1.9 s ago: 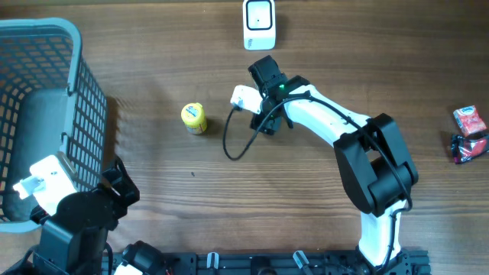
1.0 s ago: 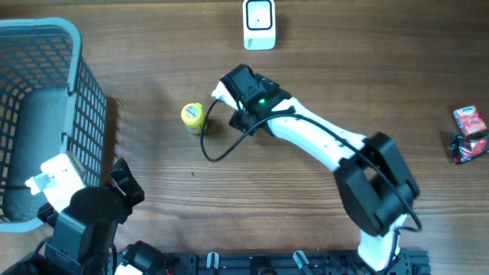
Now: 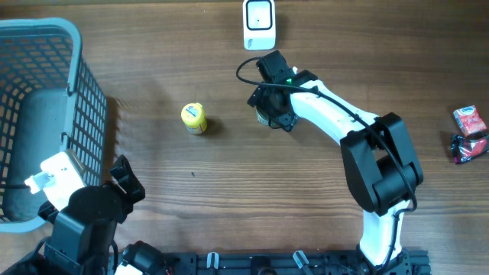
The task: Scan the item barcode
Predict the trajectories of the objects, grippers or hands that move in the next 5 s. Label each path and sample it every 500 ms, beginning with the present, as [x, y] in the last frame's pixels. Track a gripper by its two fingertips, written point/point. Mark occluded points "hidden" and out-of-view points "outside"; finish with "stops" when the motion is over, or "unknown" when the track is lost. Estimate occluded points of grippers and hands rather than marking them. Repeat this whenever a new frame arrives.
round tin can: [270, 115] [276, 115] [283, 116] [281, 117] [279, 118] [264, 140] [259, 150] [251, 75] hidden hidden hidden
robot's right gripper: [256, 103]/[281, 121] [261, 109]/[292, 120] [271, 118]/[304, 119] [274, 111]/[302, 117] [273, 114]/[297, 119] [249, 141]/[271, 146] [246, 152]/[268, 157] [236, 81]/[258, 77] [234, 20]/[256, 5] [244, 7]/outside [244, 10]/outside

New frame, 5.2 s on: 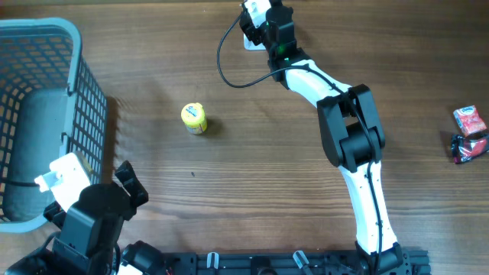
small yellow bottle: [194, 118] [194, 118] [194, 118] [194, 118] [194, 118] [194, 118] [194, 118] [194, 118] [194, 118] [204, 115] [284, 112]
robot's left gripper: [79, 188]/[128, 165] [79, 188]/[128, 165] [83, 188]/[131, 165] [86, 187]/[133, 165] [92, 165]/[138, 144] outside/[45, 170] outside/[19, 185] outside/[23, 184] outside/[23, 184] outside/[24, 184] outside/[26, 184]
robot's right gripper: [244, 13]/outside outside [369, 55]/[399, 52] [427, 98]/[451, 112] [431, 93]/[463, 114] [236, 105]/[268, 89] [178, 137]/[194, 103] [182, 123]/[198, 92] [184, 127]/[194, 108] [196, 122]/[207, 108] [271, 104]/[289, 99]

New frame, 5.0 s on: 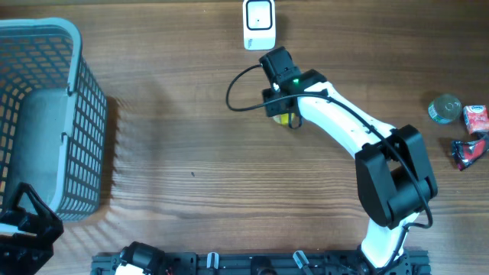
small yellow bottle: [284, 112] [291, 113] [291, 113] [291, 113] [291, 113] [290, 115] [269, 132] [254, 141] [250, 138] [250, 120] [260, 55]
robot's left gripper: outside/[26, 184] outside/[26, 184] outside/[27, 184] outside/[34, 183] outside/[38, 183] outside/[39, 183] [25, 217]/[72, 177] [55, 212]/[96, 173] [60, 213]/[98, 173] [61, 213]/[99, 173] [68, 214]/[107, 176]
robot's right gripper: [271, 104]/[289, 99] [292, 100]/[306, 113] [281, 92]/[311, 110] [264, 114]/[288, 88] [277, 122]/[293, 104] [280, 117]/[296, 108] [258, 127]/[275, 130] [242, 135]/[255, 148] [239, 131]/[250, 149] [239, 116]/[252, 128] [253, 45]/[270, 48]

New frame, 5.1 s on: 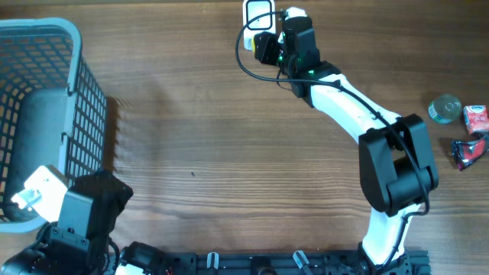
small yellow bottle: [262, 44] [265, 20] [262, 20] [260, 18] [259, 17] hidden hidden hidden [465, 82] hidden [465, 82]
robot's left gripper: [69, 211]/[107, 173] [58, 210]/[97, 170] [56, 210]/[94, 169] [55, 210]/[94, 169] [55, 210]/[94, 170] [54, 210]/[93, 170] [58, 210]/[97, 170] [65, 211]/[103, 172] [7, 162]/[40, 114] outside outside/[18, 163]
robot's right gripper: [257, 35]/[274, 38] [255, 15]/[273, 12] [253, 21]/[271, 17] [251, 16]/[269, 11] [251, 16]/[269, 9] [373, 5]/[397, 6] [455, 78]/[474, 88] [435, 83]/[466, 102] outside [406, 17]/outside [456, 160]/outside

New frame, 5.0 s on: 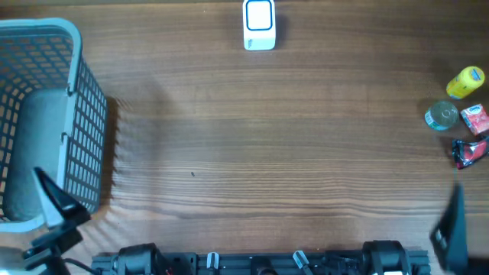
robot's left gripper: outside/[28, 163] outside/[49, 227] outside/[41, 227] [61, 154]/[131, 156] [112, 134]/[163, 143] [133, 142]/[175, 150] stops
robot's right gripper: [461, 174]/outside [448, 218]/outside [374, 156]/[439, 138] [331, 153]/[371, 134] [337, 149]/[378, 136] [337, 149]/[378, 136] [337, 149]/[378, 136] [337, 149]/[378, 136] [342, 147]/[383, 136] stops

